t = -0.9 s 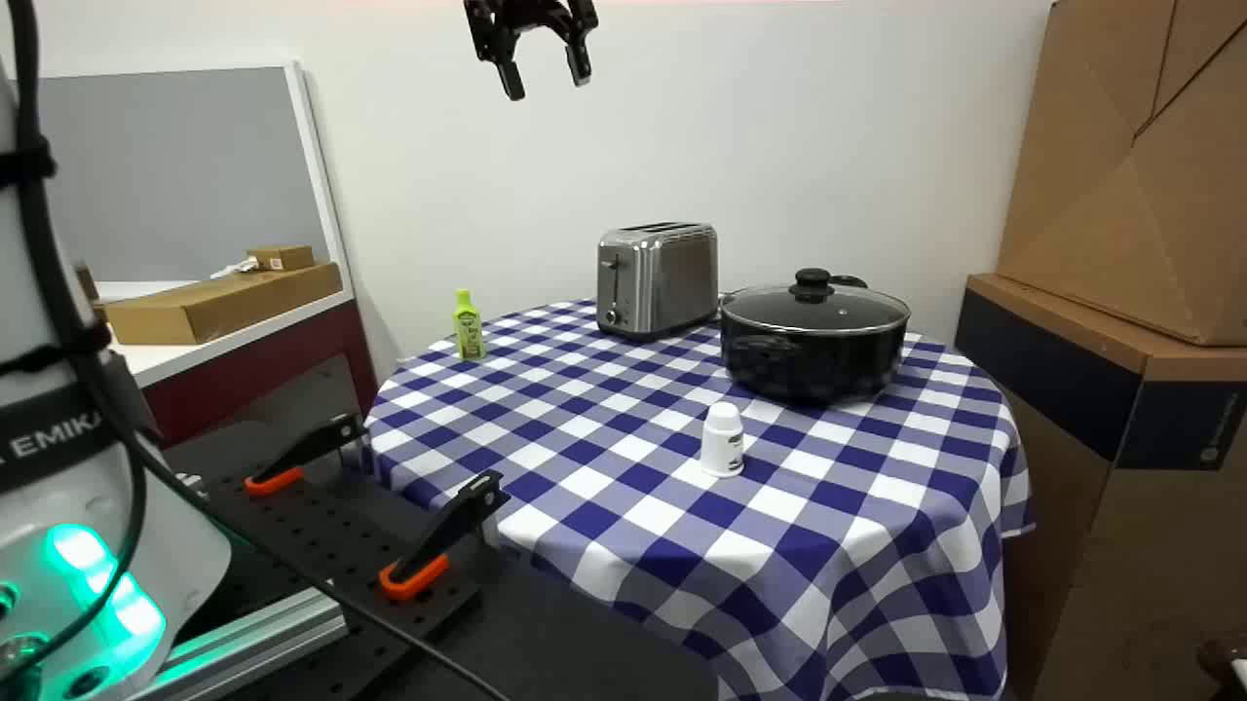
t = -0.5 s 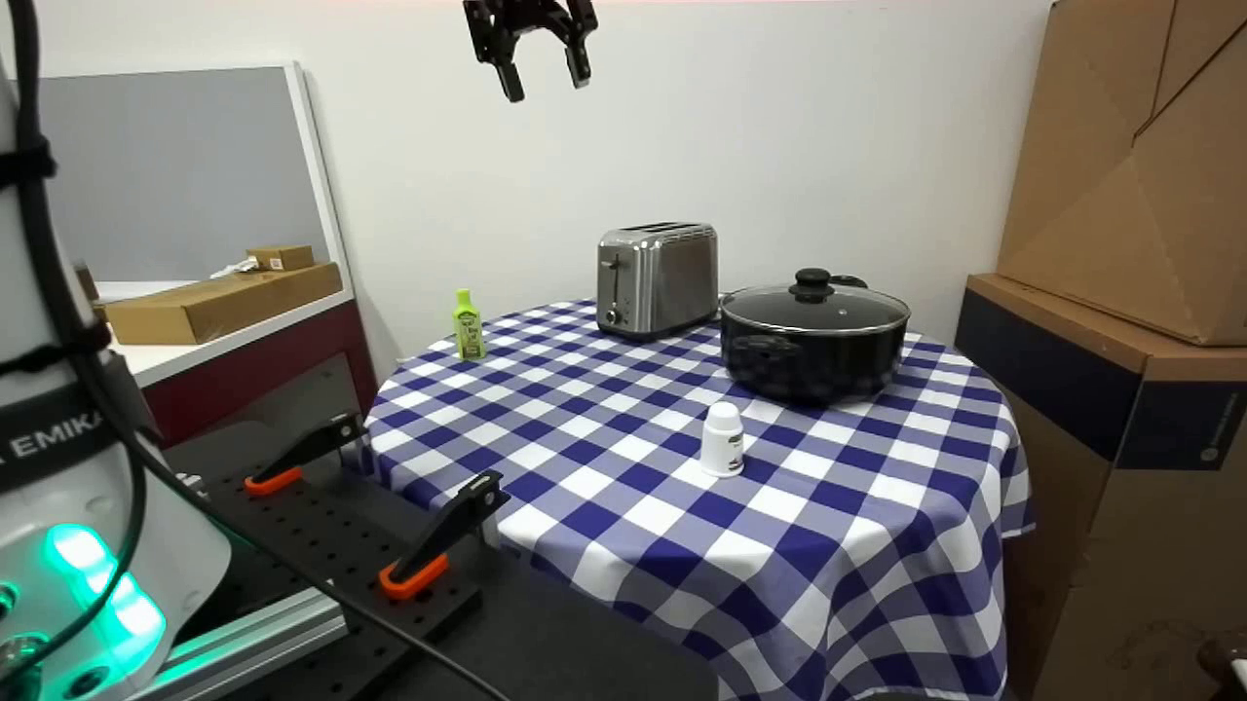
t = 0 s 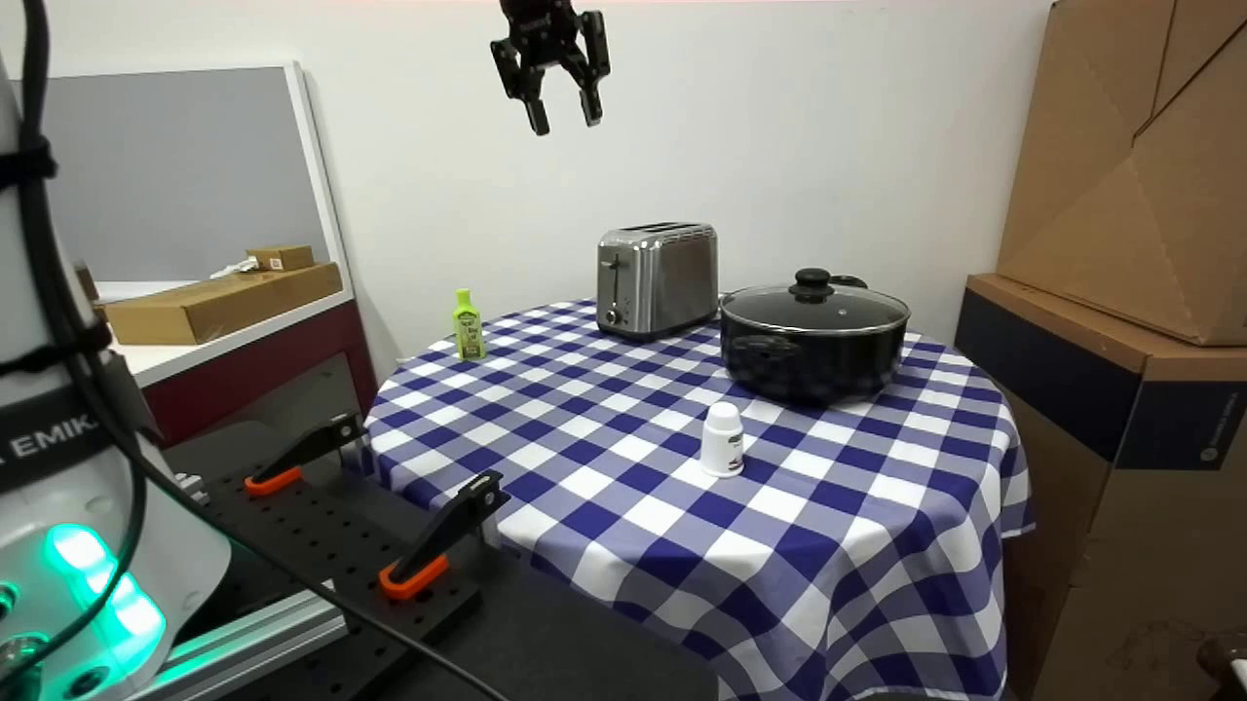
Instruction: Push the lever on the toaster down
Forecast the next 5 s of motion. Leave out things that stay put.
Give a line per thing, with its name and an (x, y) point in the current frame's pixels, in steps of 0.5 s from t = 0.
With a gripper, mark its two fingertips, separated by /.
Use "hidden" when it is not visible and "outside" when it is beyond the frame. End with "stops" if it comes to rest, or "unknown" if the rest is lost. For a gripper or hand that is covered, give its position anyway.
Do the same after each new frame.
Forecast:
toaster lever: (608, 263) (608, 263) (608, 263) (608, 263) (608, 263) (608, 268) (608, 282) (608, 308) stops
gripper: (596, 125)/(549, 135) (569, 162)/(557, 166) (573, 191)/(573, 191) (585, 229)/(584, 229) (607, 249)/(606, 250) (611, 263)/(611, 264) (612, 278)/(612, 278) (613, 305)/(612, 305) (601, 341)/(600, 341) (584, 302)/(584, 302) (581, 266)/(581, 266)

